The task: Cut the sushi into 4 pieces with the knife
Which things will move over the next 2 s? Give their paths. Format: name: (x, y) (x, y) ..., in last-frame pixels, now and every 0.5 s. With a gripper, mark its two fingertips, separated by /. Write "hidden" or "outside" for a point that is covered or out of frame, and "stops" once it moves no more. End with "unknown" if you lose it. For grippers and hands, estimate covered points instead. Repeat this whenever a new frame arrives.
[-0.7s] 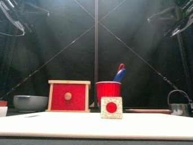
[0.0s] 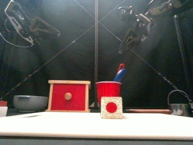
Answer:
robot's left gripper: (55, 40)/(52, 36) (54, 43)/(50, 38) (53, 44)/(49, 40) (51, 46)/(48, 42) (50, 48)/(47, 44)
robot's right gripper: (120, 49)/(119, 54) (119, 62)/(117, 63) (116, 66)/(114, 65) (115, 71)/(112, 69) (114, 75)/(111, 73)

